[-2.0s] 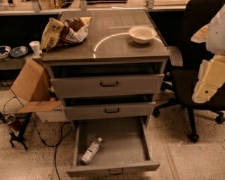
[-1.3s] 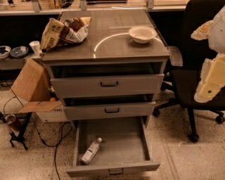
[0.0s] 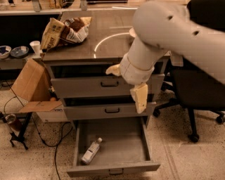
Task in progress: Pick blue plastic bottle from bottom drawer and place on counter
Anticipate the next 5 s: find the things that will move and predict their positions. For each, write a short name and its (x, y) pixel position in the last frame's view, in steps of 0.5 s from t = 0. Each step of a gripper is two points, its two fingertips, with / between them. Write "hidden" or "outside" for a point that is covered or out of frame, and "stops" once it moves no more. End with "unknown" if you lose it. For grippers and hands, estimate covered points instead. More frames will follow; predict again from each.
gripper with yellow fingers: (106, 73)/(140, 112) (106, 73)/(141, 112) (97, 83)/(133, 116) (83, 98)/(119, 122) (69, 112)/(106, 128) (70, 114)/(106, 129) (73, 119)/(108, 132) (77, 129)/(108, 140) (79, 136)/(108, 145) (77, 136)/(106, 146) (77, 139)/(104, 149)

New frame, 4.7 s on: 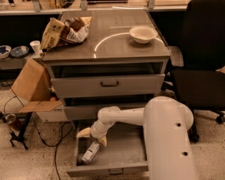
clear plastic bottle with blue label: (91, 152) (91, 152) (91, 152) (91, 152) (91, 152) (92, 152) (94, 152) (93, 150) (95, 147) (96, 144) (99, 140)
gripper with yellow fingers: (77, 137)/(105, 146) (77, 141)/(104, 150) (77, 145)/(102, 155) (80, 147)/(104, 157) (83, 149)/(104, 158) (85, 151)/(102, 158) (87, 153)/(97, 157) (87, 151)/(98, 156) (88, 147)/(100, 152) (89, 144)/(102, 148) (92, 141)/(106, 144)

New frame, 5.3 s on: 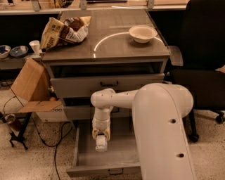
clear plastic bottle with blue label: (102, 137) (104, 134) (107, 131) (112, 127) (117, 113) (124, 95) (126, 87) (124, 84) (121, 72) (117, 58) (115, 47)
gripper with yellow fingers: (94, 138)/(109, 140) (97, 136)/(112, 137) (99, 134)/(115, 134) (104, 129)/(120, 129) (109, 115)/(127, 116) (115, 97)/(134, 98) (116, 89)/(136, 90) (115, 86)/(135, 88) (110, 73)/(130, 76) (108, 59)/(126, 62) (106, 48)/(123, 51)

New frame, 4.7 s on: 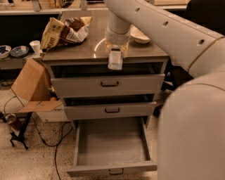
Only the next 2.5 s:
clear plastic bottle with blue label: (116, 53) (114, 44) (112, 34) (110, 30) (108, 34) (106, 38)
gripper with yellow fingers: (107, 54)/(125, 57) (105, 44)/(123, 48) (103, 34)/(120, 39) (101, 29)/(118, 34) (99, 32)/(116, 38) (96, 35)/(114, 41)

